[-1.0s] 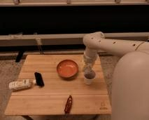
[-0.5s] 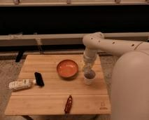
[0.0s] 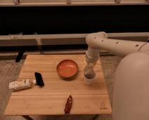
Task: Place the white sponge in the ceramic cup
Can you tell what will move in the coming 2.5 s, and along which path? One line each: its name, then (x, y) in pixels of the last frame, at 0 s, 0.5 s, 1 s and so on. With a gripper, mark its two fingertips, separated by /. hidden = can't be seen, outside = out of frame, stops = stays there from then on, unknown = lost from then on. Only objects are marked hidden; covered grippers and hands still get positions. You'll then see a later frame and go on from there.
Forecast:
robot's right gripper: (86, 69)/(87, 68) (89, 70)/(90, 69) (86, 71)/(92, 69) (83, 71)/(96, 68) (81, 71)/(98, 66) (80, 71)/(97, 66)

